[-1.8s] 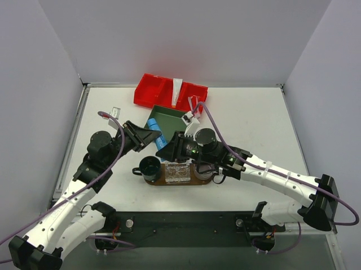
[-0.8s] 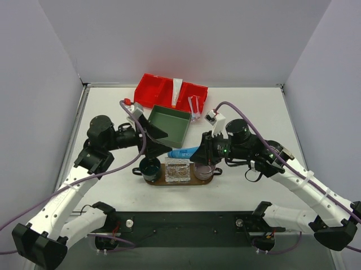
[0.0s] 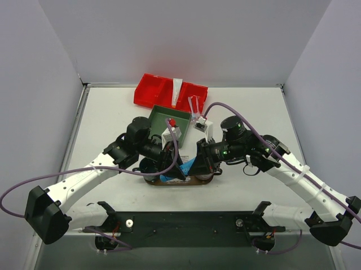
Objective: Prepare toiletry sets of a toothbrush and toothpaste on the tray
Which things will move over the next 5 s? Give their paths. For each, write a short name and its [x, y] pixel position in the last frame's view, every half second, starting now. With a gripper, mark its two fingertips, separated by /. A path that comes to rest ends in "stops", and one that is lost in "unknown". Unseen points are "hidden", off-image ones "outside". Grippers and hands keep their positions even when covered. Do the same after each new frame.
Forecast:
blue toothpaste tube: [179, 170] [180, 167] [179, 160] [184, 155] [189, 150] [187, 152] [183, 151] [182, 152] [181, 154] [181, 156] [182, 158]
robot's left gripper: [188, 175]/[186, 178] [188, 170]/[188, 173] [187, 162]/[187, 165] [185, 159]/[185, 163] [164, 129]/[171, 139] [125, 123]/[142, 124] [121, 124]/[139, 124] stops
robot's right gripper: [189, 173]/[190, 171] [189, 163]/[196, 158] [188, 149]/[194, 144] [185, 148]/[187, 146] [188, 150]/[189, 149] [187, 147]/[189, 146] [182, 147]/[184, 145] [181, 148]/[183, 146] [180, 149]/[182, 147] [179, 151]/[181, 149] [179, 153]/[181, 151]

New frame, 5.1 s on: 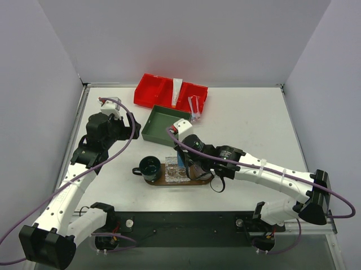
robot's left gripper: [122, 124]/[140, 125] [121, 124]/[139, 125] [121, 124]/[139, 125] [121, 124]/[139, 125] [121, 124]/[139, 125] [123, 122]/[140, 123] [147, 79]/[160, 80] [165, 98]/[172, 98] [169, 103]/[176, 103] [171, 103]/[177, 103] [174, 102]/[174, 102]
robot's right gripper: [179, 153]/[181, 152] [178, 155]/[180, 153] [177, 157]/[179, 155] [177, 157]/[179, 156] [174, 159]/[181, 154] [172, 156]/[190, 146] [198, 137]/[217, 131] [206, 142]/[224, 137] [207, 143]/[224, 139] stops

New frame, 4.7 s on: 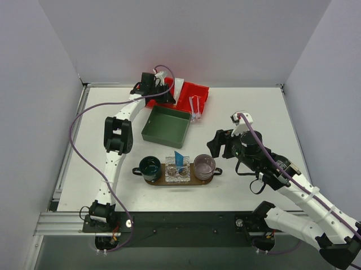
white toothpaste tube with orange cap: [178, 92] [178, 90] [178, 85] [176, 82] [183, 101] [195, 118] [199, 123] [201, 123] [202, 124] [192, 137] [180, 150]
robot's left gripper: [173, 102]/[175, 102] [174, 102]/[174, 102] [172, 95]/[172, 95] [170, 91]/[170, 91] [176, 115]/[176, 115] [186, 129]/[186, 129] [189, 131]/[189, 131] [190, 133]/[190, 133] [182, 123]/[190, 134] [131, 102]/[146, 103] [129, 103]/[145, 104]
robot's right gripper: [208, 143]/[224, 140] [209, 144]/[225, 141] [210, 145]/[225, 142] [211, 137]/[224, 135] [199, 116]/[211, 114] [207, 111]/[218, 110] [205, 116]/[213, 115] [208, 116]/[209, 116] [212, 114]/[214, 114] [202, 132]/[204, 130] [177, 148]/[178, 146]

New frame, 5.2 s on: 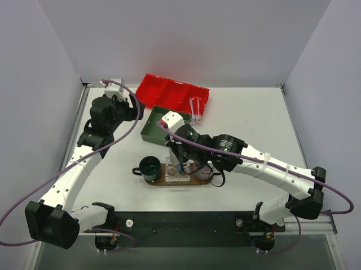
robot's right gripper: [173, 150]/[175, 149] [168, 150]/[170, 148] [169, 150]/[171, 148] [169, 151]/[171, 150] [169, 152]/[171, 150] [171, 152]/[173, 151] [171, 154]/[173, 153] [171, 155]/[173, 153] [169, 155]/[173, 153] [165, 159]/[176, 150] [164, 157]/[178, 146]

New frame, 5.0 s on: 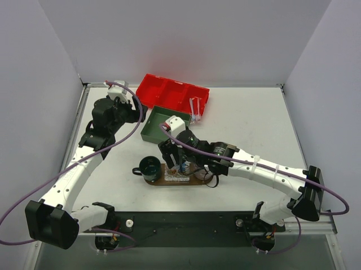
robot's left gripper: [132, 105]/[147, 107] [138, 107]/[154, 111] [140, 110]/[156, 114] [141, 111]/[157, 116] stops
robot's right gripper: [164, 156]/[178, 146] [199, 124]/[209, 123] [208, 120]/[216, 121] [202, 118]/[208, 120] [199, 114]/[206, 117] [197, 116]/[203, 119] [207, 111]/[213, 115] [198, 116]/[204, 119] [199, 116]/[204, 119] [197, 116]/[202, 119] [197, 115]/[201, 118]

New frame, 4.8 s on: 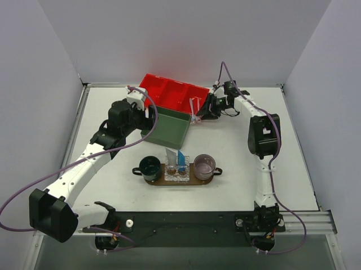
pink wrapped toothbrush: [199, 110] [199, 110] [197, 110] [196, 109] [201, 103] [201, 103] [195, 129] [197, 149] [200, 169] [201, 182] [202, 185]
robot's left gripper: [142, 113]/[158, 117] [142, 113]/[158, 117] [142, 113]/[158, 117] [142, 113]/[157, 117] [141, 112]/[157, 116] [158, 114]/[171, 124] [180, 138]/[186, 157] [182, 144]/[187, 164] [188, 152]/[191, 172] [193, 167]/[194, 176] [194, 176]/[195, 178]
robot's right gripper: [197, 116]/[202, 119] [197, 116]/[201, 119] [197, 116]/[200, 118] [198, 117]/[199, 118] [201, 112]/[203, 113] [203, 114]/[205, 115] [202, 147]/[204, 147] [210, 173]/[213, 172] [211, 184]/[213, 183] [212, 191]/[214, 190] [213, 187]/[217, 185]

